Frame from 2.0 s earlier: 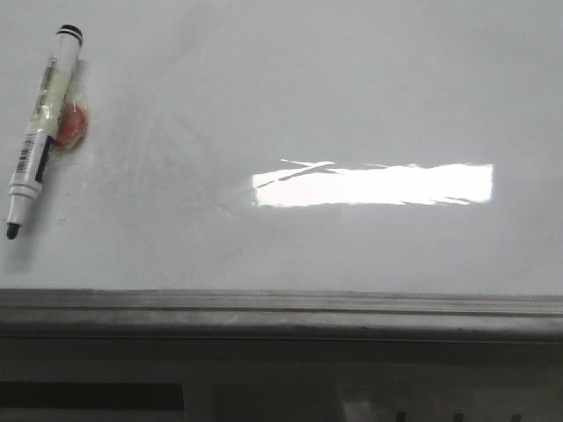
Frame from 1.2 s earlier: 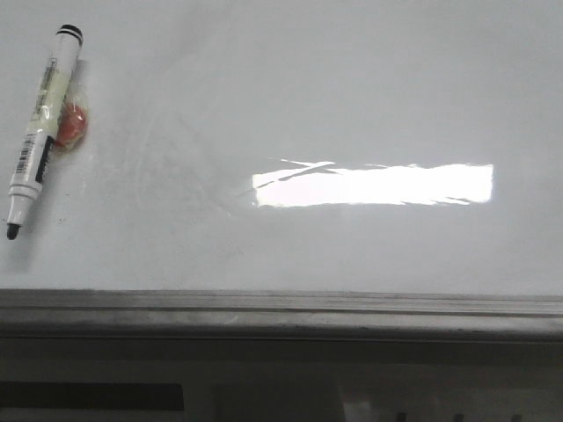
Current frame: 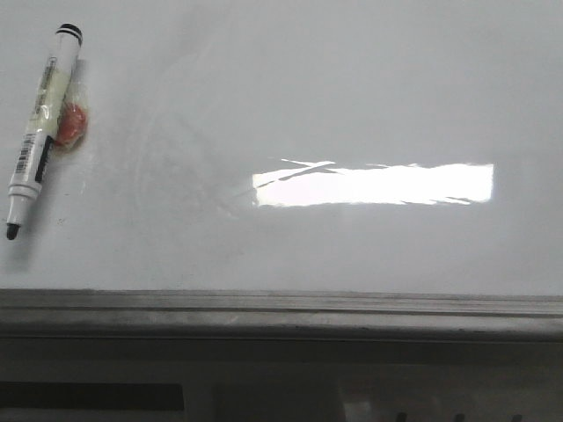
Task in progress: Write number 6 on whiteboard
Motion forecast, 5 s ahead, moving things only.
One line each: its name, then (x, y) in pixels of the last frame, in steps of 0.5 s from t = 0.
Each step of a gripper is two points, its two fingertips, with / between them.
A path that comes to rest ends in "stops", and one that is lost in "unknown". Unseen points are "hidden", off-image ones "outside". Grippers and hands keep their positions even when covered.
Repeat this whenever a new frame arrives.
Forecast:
white marker with taped red magnet: (44, 129) (44, 129) (44, 129) (44, 129) (44, 129) (44, 129) (44, 129) (45, 131) (64, 148) (110, 141) (156, 134)
left gripper: outside outside outside outside outside (36, 165)/(15, 156) (43, 178)/(19, 165) (69, 171)/(32, 158) (69, 191)/(40, 174) (118, 190)/(89, 160) (167, 189)/(137, 146)

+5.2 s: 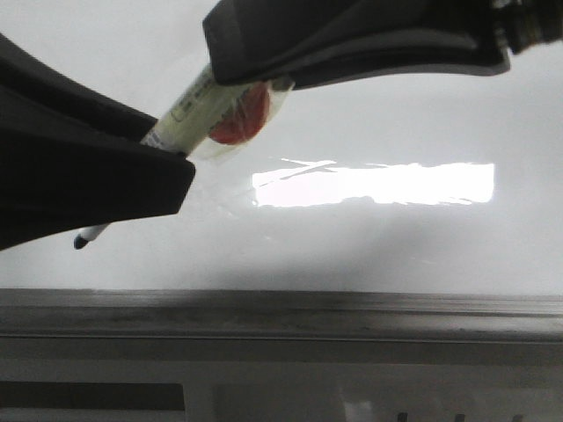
white marker with taped red magnet: (174, 131) (207, 97) (257, 0) (249, 84) (217, 118) (172, 113) (137, 117) (110, 131) (59, 155) (52, 170) (55, 175)
left gripper: (186, 188)/(157, 141) (194, 198)/(169, 145) outside outside outside outside (155, 170)/(121, 135) (124, 178)/(96, 158) (78, 191)/(50, 193) (39, 107)/(16, 126) outside
right gripper: (212, 55)/(255, 69) (208, 60)/(252, 72) outside (257, 75)/(295, 85) (216, 62)/(255, 72) (168, 46)/(212, 57) (134, 35)/(185, 46) (125, 47)/(202, 59) (107, 59)/(226, 73) (158, 45)/(229, 55) outside

